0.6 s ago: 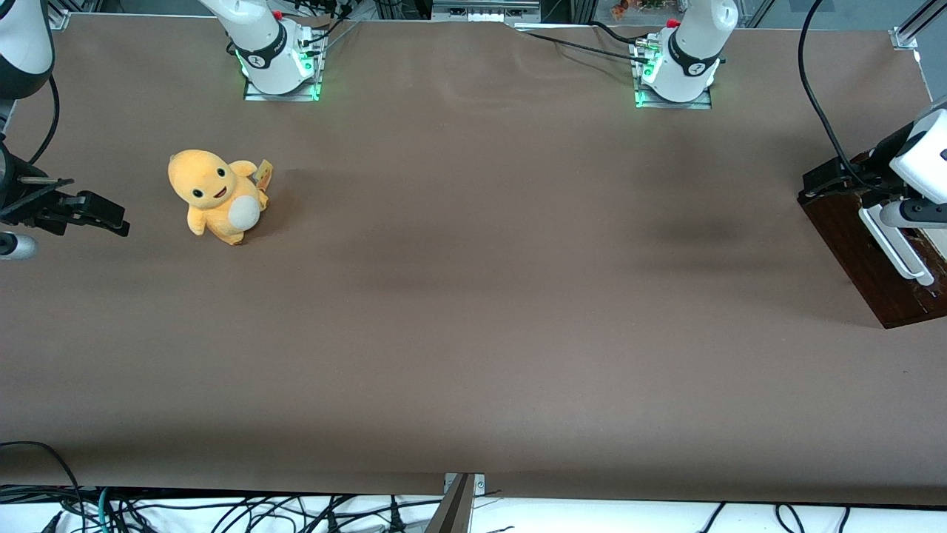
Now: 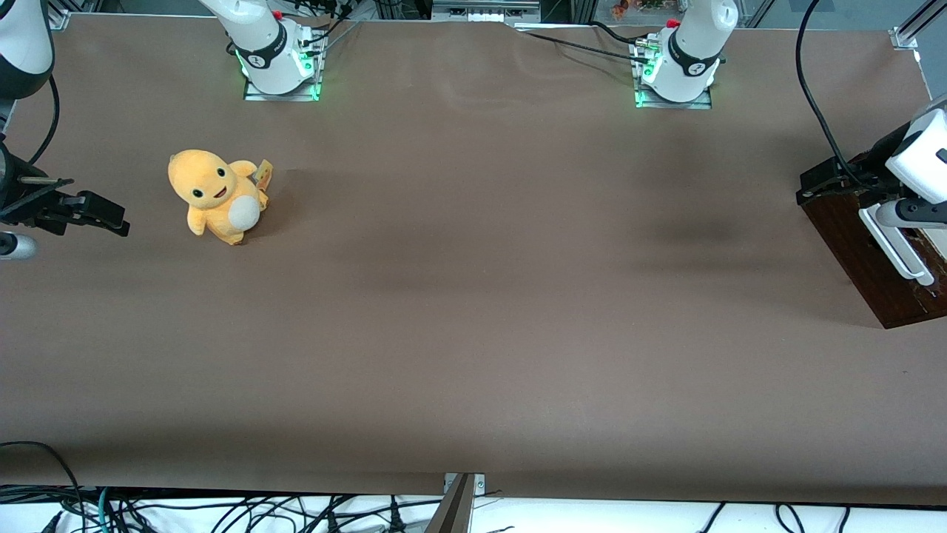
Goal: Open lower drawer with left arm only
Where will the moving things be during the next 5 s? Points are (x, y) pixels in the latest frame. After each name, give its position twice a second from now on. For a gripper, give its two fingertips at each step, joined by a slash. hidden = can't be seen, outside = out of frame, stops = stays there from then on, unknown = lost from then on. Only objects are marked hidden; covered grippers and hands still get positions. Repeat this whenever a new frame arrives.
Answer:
gripper: (800, 199)/(858, 201) (799, 199)/(857, 201) (799, 199)/(857, 201) (799, 199)/(857, 201) (794, 192)/(851, 194) (783, 191)/(839, 190) (782, 208)/(839, 202) (811, 224)/(865, 220) (851, 226)/(904, 226) (864, 228)/(899, 229) (874, 229)/(892, 229)

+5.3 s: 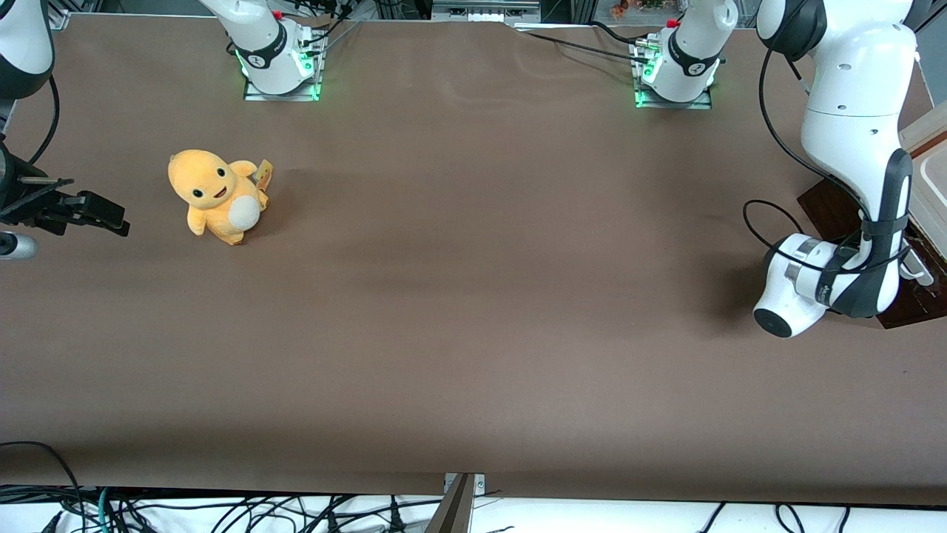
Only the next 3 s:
lower wooden drawer with white handle: (920, 240) (912, 242) (902, 244) (889, 246) stops
gripper: (874, 229)/(891, 230) (866, 234)/(882, 234) (848, 242)/(864, 243) (838, 246)/(853, 248) (814, 253)/(851, 256) (769, 270)/(819, 266) (739, 293)/(789, 282)

